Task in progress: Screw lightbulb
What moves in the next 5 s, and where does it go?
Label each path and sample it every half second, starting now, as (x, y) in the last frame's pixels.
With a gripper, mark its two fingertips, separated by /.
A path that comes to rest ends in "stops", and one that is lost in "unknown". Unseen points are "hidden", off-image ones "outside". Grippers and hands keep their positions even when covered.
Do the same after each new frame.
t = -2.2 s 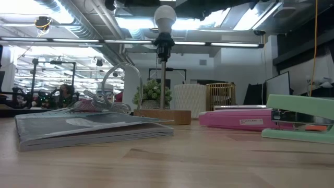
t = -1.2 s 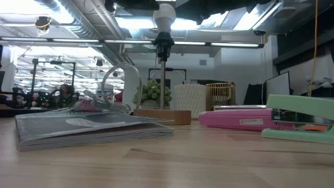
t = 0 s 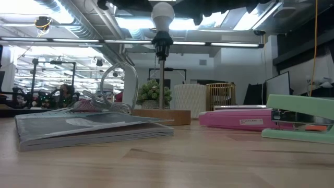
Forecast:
robot's left gripper: (152, 11)/(152, 11) (152, 14)/(152, 14) (145, 13)/(145, 13) (160, 2)/(160, 2) (158, 7)/(158, 7) (152, 10)/(152, 10) (150, 9)/(150, 9) outside (158, 7)/(158, 7) (152, 11)/(152, 11) (151, 14)/(151, 14)
robot's right gripper: (173, 9)/(172, 11) (174, 6)/(173, 8) (181, 4)/(180, 6) (176, 11)/(177, 12) (174, 15)/(174, 16) (176, 10)/(175, 12) (177, 2)/(176, 4) (179, 4)/(179, 5) (173, 12)/(173, 12) (174, 7)/(174, 9) (176, 3)/(175, 5)

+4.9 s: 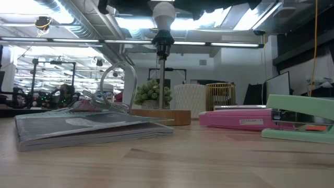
robot's left gripper: (151, 14)/(151, 14) (150, 1)/(150, 1) (161, 2)/(161, 2) (155, 7)/(155, 7) (152, 14)/(152, 14) (151, 12)/(152, 12) (155, 5)/(155, 5) (158, 9)/(158, 9) (154, 13)/(154, 13) (152, 15)/(152, 15) (147, 14)/(147, 14)
robot's right gripper: (175, 5)/(174, 6) outside (174, 8)/(174, 9) (172, 12)/(172, 13) (173, 7)/(172, 9) (174, 2)/(173, 4) (174, 9)/(174, 9) (171, 16)/(170, 17) (171, 13)/(171, 14) (171, 12)/(171, 14) (173, 6)/(172, 7)

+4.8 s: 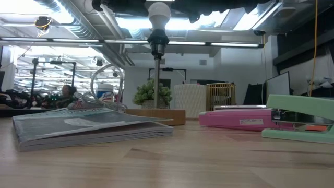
white lightbulb: (159, 15) (159, 15) (158, 15) (157, 14) (156, 14) (156, 14) (155, 14) (155, 14) (155, 14) (154, 13) (153, 12)
lamp with round wooden base: (157, 86) (157, 86) (157, 86) (155, 86) (153, 86) (153, 86) (152, 86) (152, 86) (152, 86) (151, 85) (150, 85)
robot's left gripper: (147, 15)/(147, 15) (146, 8)/(146, 8) (153, 10)/(153, 10) (147, 14)/(147, 14) (146, 17)/(146, 17) (145, 17)/(145, 17) (143, 15)/(143, 15) (143, 6)/(143, 6) (151, 12)/(151, 12) (145, 14)/(145, 14) (143, 18)/(143, 18)
robot's right gripper: (173, 7)/(172, 8) (174, 5)/(174, 6) (167, 17)/(167, 18) (167, 14)/(167, 15) (168, 14)/(168, 15) (168, 10)/(168, 11) outside (170, 1)/(170, 2) (164, 20)/(164, 20) (163, 15)/(163, 16) (164, 14)/(163, 15)

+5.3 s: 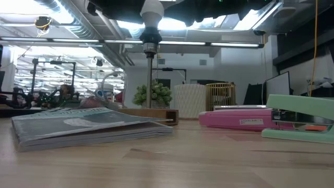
robot's left gripper: (143, 23)/(143, 23) (142, 26)/(142, 26) (130, 15)/(130, 15) (129, 9)/(129, 9) (138, 2)/(138, 2) (142, 1)/(142, 1) outside outside (138, 3)/(138, 3) (142, 7)/(142, 7) outside
robot's right gripper: (164, 12)/(164, 13) (165, 11)/(164, 13) (172, 8)/(172, 9) outside outside/(171, 1) (166, 5)/(166, 7) (164, 8)/(164, 10) outside/(167, 1) outside (165, 5)/(165, 7) (161, 17)/(162, 18)

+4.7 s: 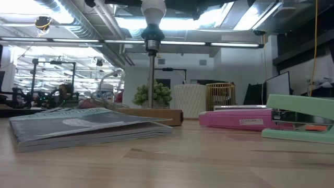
grey-blue magazine: (86, 128) (85, 128) (85, 128) (83, 129) (79, 131) (74, 133) stops
robot's left gripper: (141, 4)/(142, 4) outside outside (143, 3)/(143, 3) outside outside (141, 0)/(141, 0) outside outside outside (144, 3)/(144, 3)
robot's right gripper: (164, 7)/(164, 9) (161, 16)/(162, 17) outside (166, 7)/(166, 8) (165, 5)/(165, 7) (167, 1)/(168, 3) outside (164, 5)/(164, 7) (164, 11)/(165, 13) outside (168, 1)/(168, 3)

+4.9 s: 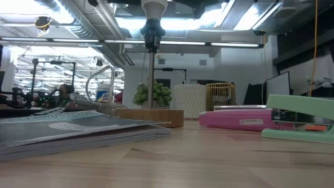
robot's left gripper: (143, 3)/(143, 3) (142, 2)/(142, 2) outside outside outside outside outside (141, 0)/(141, 0) outside outside outside
robot's right gripper: outside (165, 6)/(165, 8) (166, 13)/(167, 14) outside (167, 6)/(167, 8) (164, 4)/(165, 6) outside outside/(168, 1) (166, 5)/(166, 6) (166, 7)/(167, 8) outside

